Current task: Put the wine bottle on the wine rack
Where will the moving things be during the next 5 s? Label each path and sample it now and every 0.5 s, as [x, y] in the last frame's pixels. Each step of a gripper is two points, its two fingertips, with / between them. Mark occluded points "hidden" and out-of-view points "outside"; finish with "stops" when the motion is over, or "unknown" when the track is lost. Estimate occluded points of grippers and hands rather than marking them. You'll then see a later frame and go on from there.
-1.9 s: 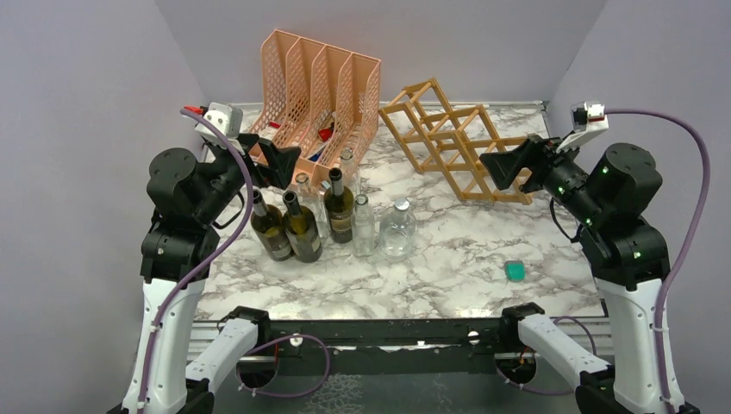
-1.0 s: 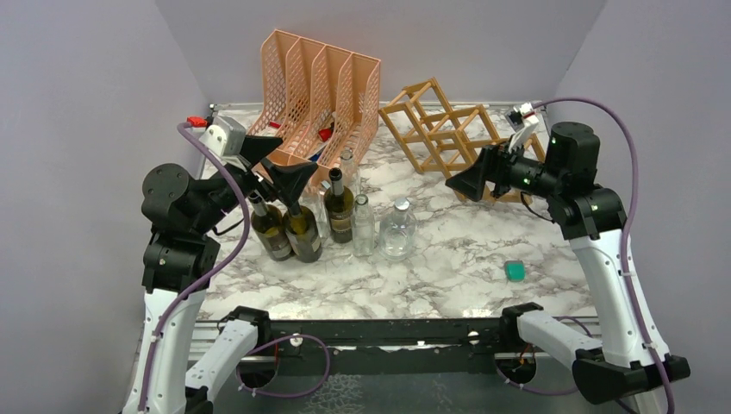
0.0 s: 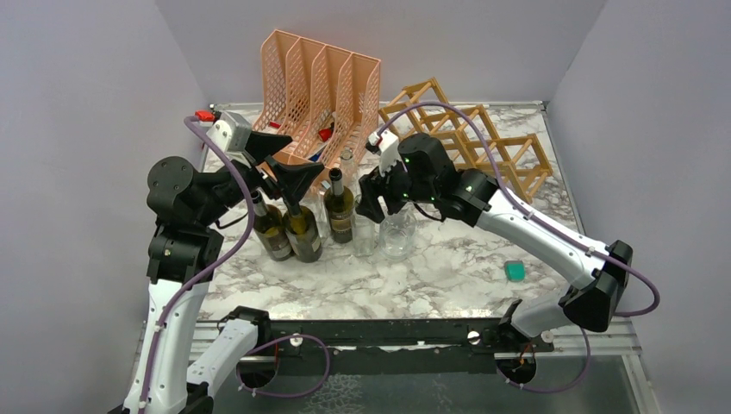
slim clear glass bottle: [363, 229] [363, 229] [365, 230] [370, 226] [377, 223] [383, 219] [395, 187] [403, 161] [400, 153] [397, 146] [404, 146]
robot's left gripper: [293, 136]/[323, 161] [296, 139]/[324, 163] [307, 143]/[331, 166] [342, 183]/[358, 211] [379, 209]/[386, 245] [384, 214]/[388, 237] [397, 177]/[400, 206] [405, 137]/[406, 164] [407, 139]/[402, 157] [408, 144]/[402, 160] [410, 139]/[403, 164]
robot's right gripper: [357, 211]/[373, 194] [349, 207]/[361, 194] [357, 208]/[364, 200] [375, 202]/[382, 194] [392, 199]/[398, 190] [399, 199]/[405, 191] [420, 214]/[433, 182] [453, 193]/[468, 164] [395, 170]/[426, 153] [394, 176]/[425, 161] [402, 174]/[423, 165]

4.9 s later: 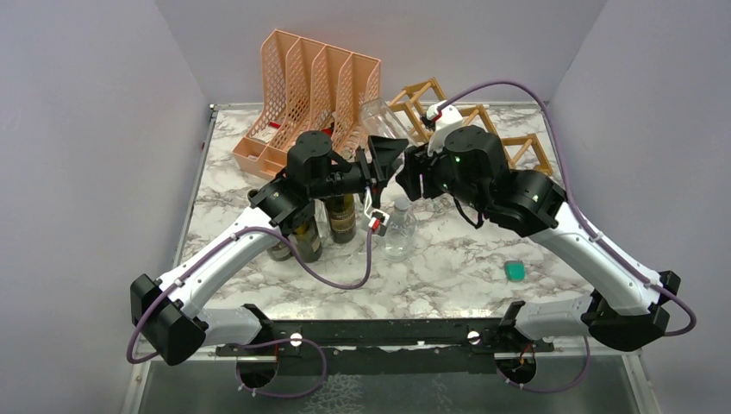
slim clear glass bottle: [397, 146] [422, 145] [444, 169] [462, 188] [465, 185] [469, 182] [469, 174] [472, 167] [474, 162] [477, 159] [480, 157]
robot's left gripper: [408, 144]/[402, 161] [398, 116]/[404, 157] [340, 105]/[377, 132] [339, 138]/[374, 155] [343, 141]/[377, 158] stops
robot's right gripper: [399, 175]/[420, 166] [417, 172]/[440, 167] [440, 204]/[462, 202] [459, 214]/[479, 216] [469, 210]/[490, 212] [467, 203]/[486, 208] [465, 194]/[483, 200] [466, 183]/[483, 190] [469, 180]/[486, 186] [467, 176]/[484, 181] [462, 170]/[486, 178]

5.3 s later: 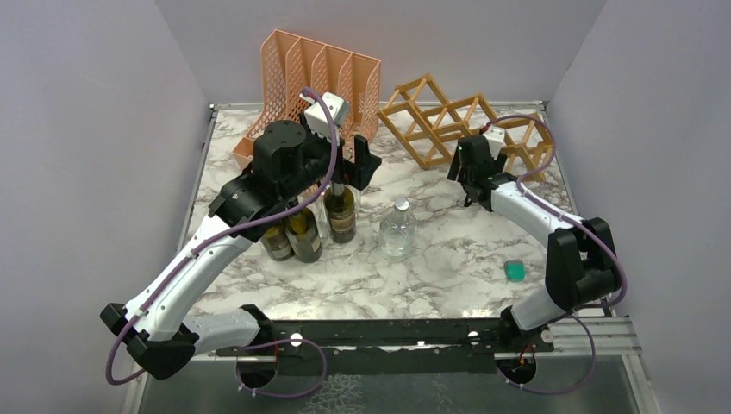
dark wine bottle with brown label: [339, 210] [339, 210] [339, 210] [339, 210] [339, 210] [339, 210] [339, 210] [339, 210] [339, 210] [341, 208] [362, 211]
round clear bottle with silver cap: [396, 231] [396, 231] [396, 231] [396, 231] [395, 231] [388, 231] [373, 234] [363, 246] [353, 256] stops
robot's left gripper: [346, 142]/[381, 159] [344, 141]/[379, 159] [344, 141]/[379, 159] [344, 141]/[379, 159] [343, 141]/[378, 160] [343, 144]/[378, 161] [341, 143]/[376, 159] [338, 143]/[374, 157] [331, 150]/[366, 162] [336, 175]/[350, 181] [359, 183]/[368, 189]
robot's right gripper: [460, 170]/[485, 178] [456, 201]/[475, 207] [457, 202]/[466, 205] [451, 193]/[473, 200] [429, 221]/[446, 220] [406, 234]/[420, 233] [393, 238]/[403, 236] [382, 236]/[389, 235] [370, 259]/[377, 257] [383, 245]/[395, 245] [405, 233]/[420, 234]

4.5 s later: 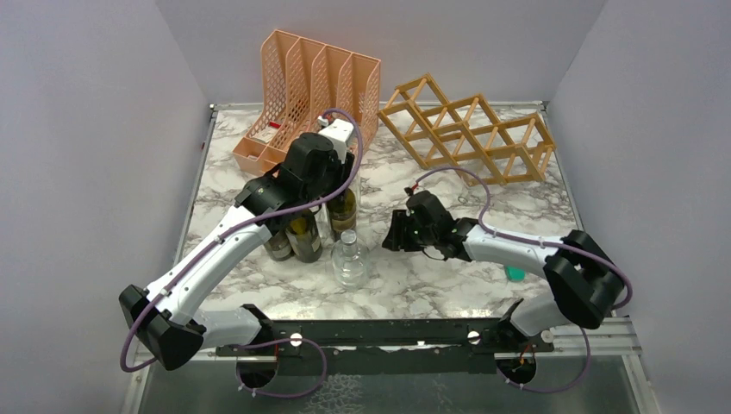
dark wine bottle with brown label: [342, 208] [362, 211] [383, 213] [403, 216] [400, 214] [397, 211] [395, 200] [390, 197] [388, 192] [406, 188] [409, 189]
robot's left gripper: [336, 176]/[350, 181] [359, 184]/[368, 189] [394, 186]/[402, 193] [410, 191]/[417, 200] [407, 200]/[414, 210] [405, 208]/[409, 220] [415, 217]/[414, 228] [414, 235]/[411, 243] stops
robot's right gripper: [384, 245]/[396, 244] [405, 233]/[420, 234] [420, 224]/[439, 229] [427, 218]/[445, 226] [420, 221]/[440, 233] [411, 192]/[427, 211] [400, 195]/[414, 215] [391, 204]/[406, 223] [390, 213]/[405, 224] [390, 233]/[407, 239] [397, 227]/[405, 233]

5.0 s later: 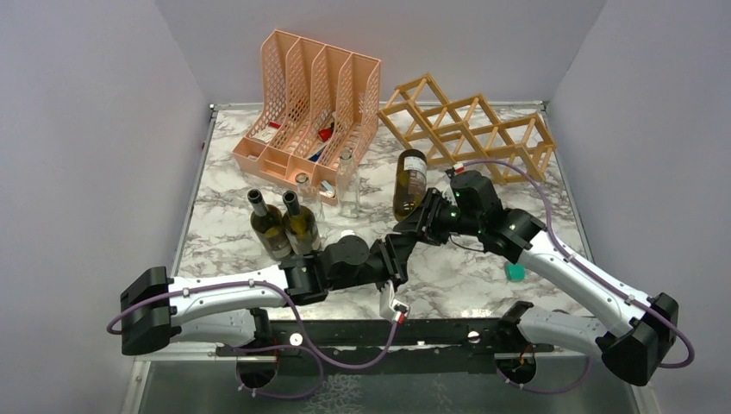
dark wine bottle with brown label: [409, 189] [407, 187] [405, 185] [418, 192] [421, 190] [426, 177] [424, 172] [422, 166] [424, 152] [427, 144] [431, 142]
robot's left gripper: [418, 238]/[413, 244] [415, 235]/[410, 241] [415, 214]/[410, 243] [368, 139]/[404, 173] [343, 133]/[380, 147] [333, 137]/[367, 146] [325, 129]/[360, 137] [322, 124]/[358, 131] [319, 126]/[355, 133] stops
robot's right gripper: [397, 227]/[405, 233] [395, 221]/[400, 225] [403, 214]/[409, 219] [419, 226]/[426, 229] [419, 215]/[426, 218] [423, 207]/[430, 210] [417, 195]/[424, 199] [412, 184]/[418, 188] [409, 174]/[416, 178] [407, 169]/[414, 174] [415, 169]/[421, 174]

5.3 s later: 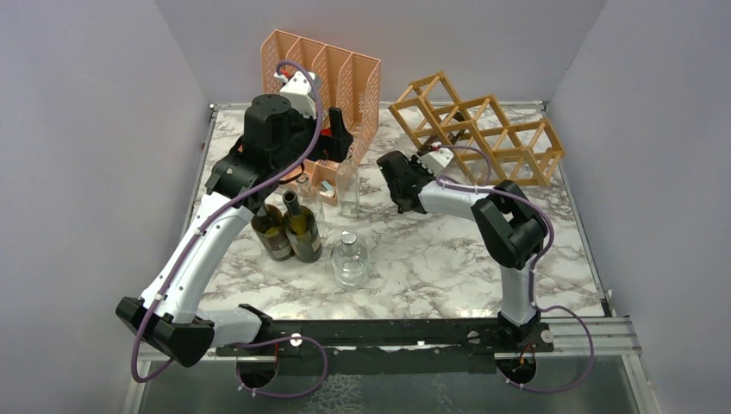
robot's left gripper: [314, 129]/[350, 136] [313, 131]/[349, 137] [312, 130]/[348, 137] [304, 134]/[341, 141] [305, 145]/[341, 151] [307, 148]/[342, 154] [307, 147]/[342, 153] [307, 147]/[342, 153] [299, 143]/[336, 152] [291, 141]/[329, 151] [285, 140]/[323, 151]
robot's right gripper: [417, 167]/[423, 172] [426, 156]/[434, 163] [419, 153]/[442, 168] [425, 147]/[452, 153] [460, 102]/[486, 110] [469, 119]/[480, 122] [466, 114]/[469, 115] [458, 115]/[477, 120] [465, 117]/[487, 120] [385, 164]/[401, 155] [338, 167]/[356, 158]

